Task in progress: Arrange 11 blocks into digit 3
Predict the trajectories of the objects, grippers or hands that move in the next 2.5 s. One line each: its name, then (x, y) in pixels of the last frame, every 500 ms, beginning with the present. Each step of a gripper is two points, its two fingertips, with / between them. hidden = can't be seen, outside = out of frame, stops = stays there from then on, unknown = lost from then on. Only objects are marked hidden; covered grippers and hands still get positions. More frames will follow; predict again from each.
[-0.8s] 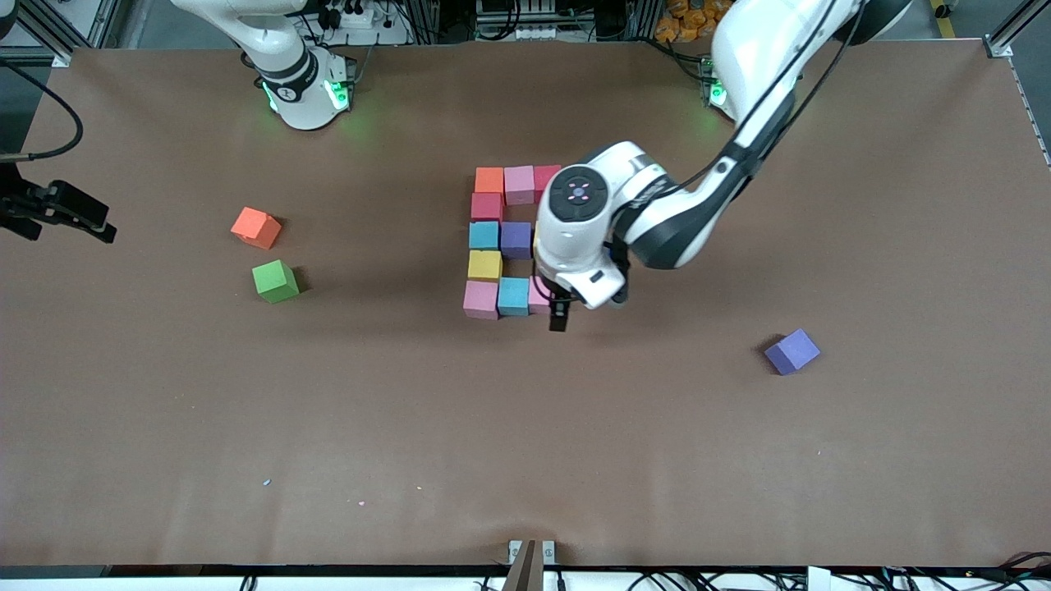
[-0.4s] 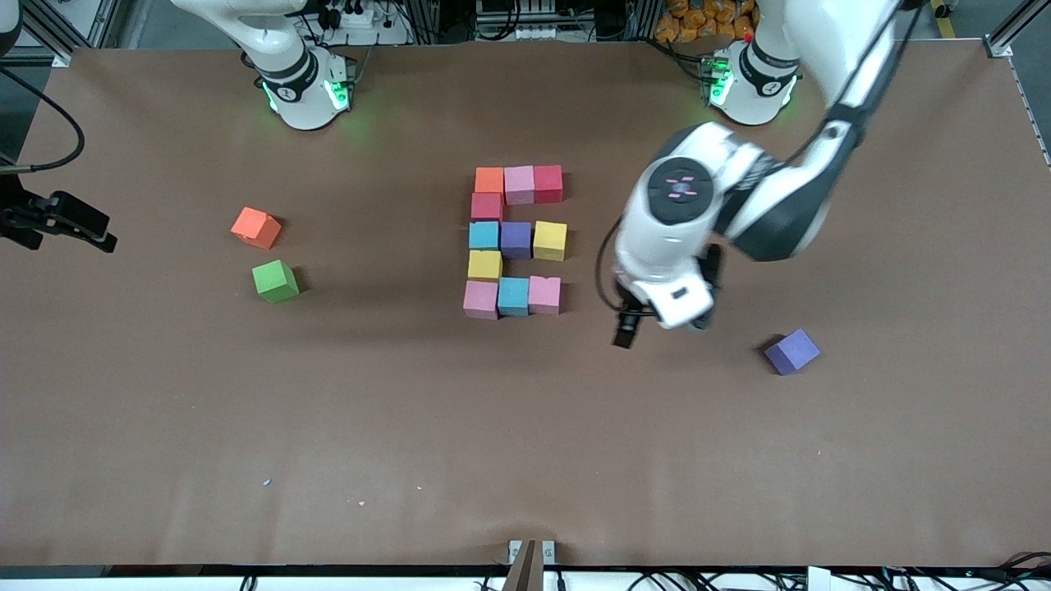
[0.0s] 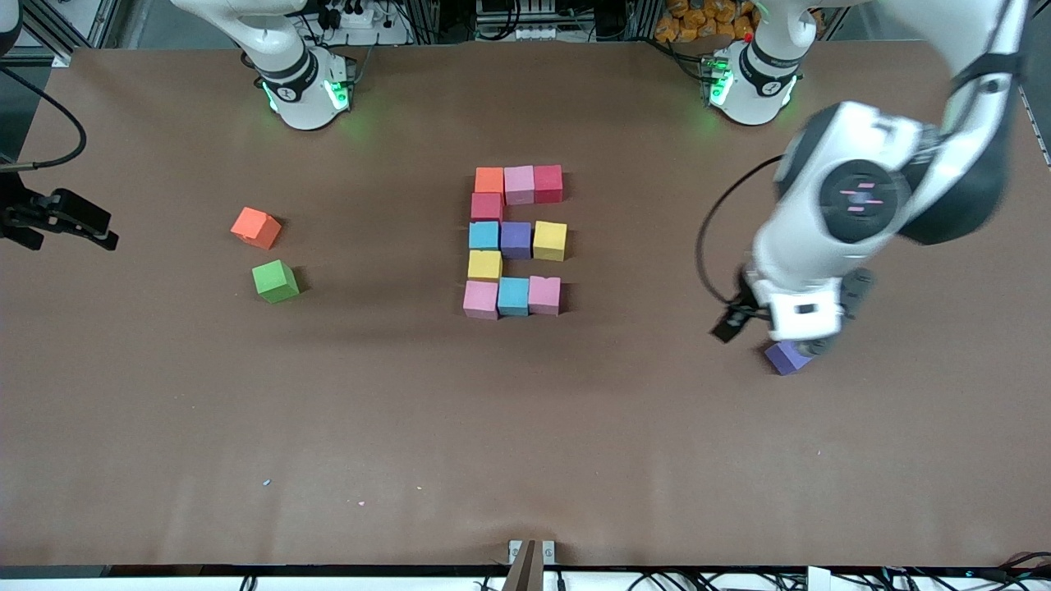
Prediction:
robot's left gripper: (720, 329)/(751, 284) (796, 296)/(851, 268) (815, 267)/(882, 254) (841, 245)/(912, 243) (854, 243)/(922, 239) (849, 240)/(916, 236)

